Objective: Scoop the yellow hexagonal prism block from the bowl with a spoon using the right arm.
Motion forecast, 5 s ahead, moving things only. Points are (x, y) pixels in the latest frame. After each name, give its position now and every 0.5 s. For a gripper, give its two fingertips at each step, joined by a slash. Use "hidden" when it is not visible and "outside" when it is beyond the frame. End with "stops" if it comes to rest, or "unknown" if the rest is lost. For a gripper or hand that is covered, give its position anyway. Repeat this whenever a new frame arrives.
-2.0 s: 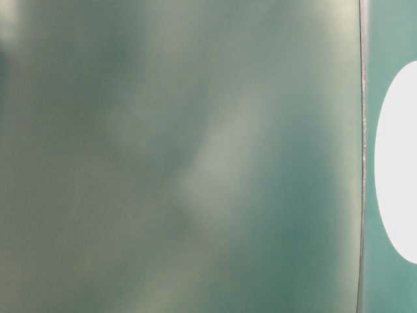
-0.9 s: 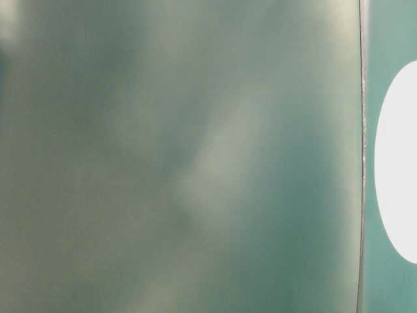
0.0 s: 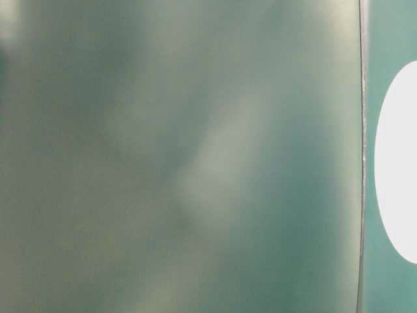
red plastic spoon: hidden hidden hidden hidden hidden hidden (323, 38) (310, 45) (336, 51) (378, 71) (389, 77)
robot's right gripper: outside outside outside outside outside outside outside outside/(277, 1) (303, 1)/(299, 16) (356, 32)/(344, 45) (385, 54)/(369, 65)

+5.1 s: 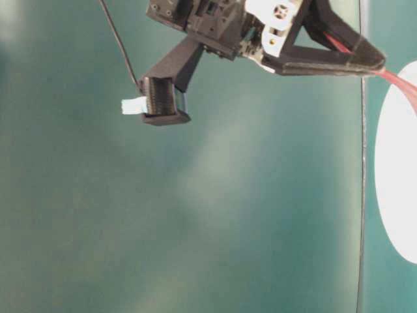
red plastic spoon: (390, 77) (403, 76) (406, 86) (404, 102) (390, 115) (384, 102) (381, 102) (392, 94) (404, 101) (396, 131) (390, 142)
white bowl: (399, 162) (399, 163) (399, 166) (399, 168) stops
robot's right gripper: (390, 54)/(373, 65) (409, 56)/(391, 66) (404, 84)/(387, 90) (398, 98)/(381, 103) (375, 96)/(361, 101) (352, 61)/(343, 70) (341, 67)/(336, 75) (375, 70)/(365, 78) (401, 87)/(389, 93) (403, 125)/(390, 126) (396, 153)/(383, 151)

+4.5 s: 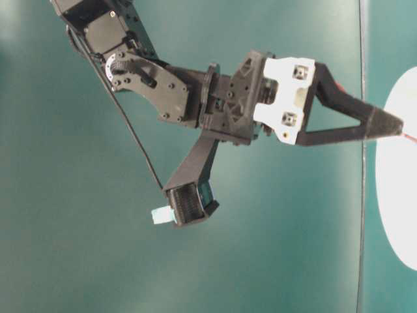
red plastic spoon: (396, 132) (390, 142) (383, 153) (382, 154) (392, 139) (375, 130) (340, 123) (352, 74) (359, 86) (376, 79) (383, 67)
robot's right gripper: (403, 125)/(390, 126) (396, 154)/(383, 151) (390, 167)/(378, 163) (390, 167)/(378, 162) (408, 155)/(394, 149) (381, 163)/(371, 155) (303, 116)/(302, 116) (321, 43)/(321, 48) (328, 57)/(327, 59) (363, 60)/(357, 61) (399, 66)/(388, 67)

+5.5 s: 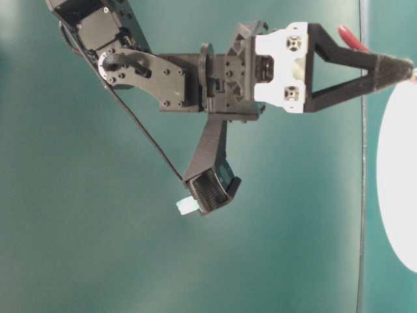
red plastic spoon: (388, 64) (391, 89) (385, 116) (384, 140) (384, 160) (374, 153) (363, 146) (344, 138) (309, 129) (275, 120) (252, 115)
yellow hexagonal prism block: hidden hidden hidden hidden hidden hidden hidden (351, 192) (314, 184) (278, 176) (253, 171)
robot's right gripper: (413, 69)/(400, 69) (415, 99)/(402, 95) (401, 130)/(391, 121) (393, 157)/(385, 145) (386, 178)/(379, 164) (381, 164)/(375, 151) (353, 140)/(352, 128) (315, 116)/(320, 107) (259, 109)/(272, 101) (230, 89)/(247, 84) (223, 86)/(241, 82)

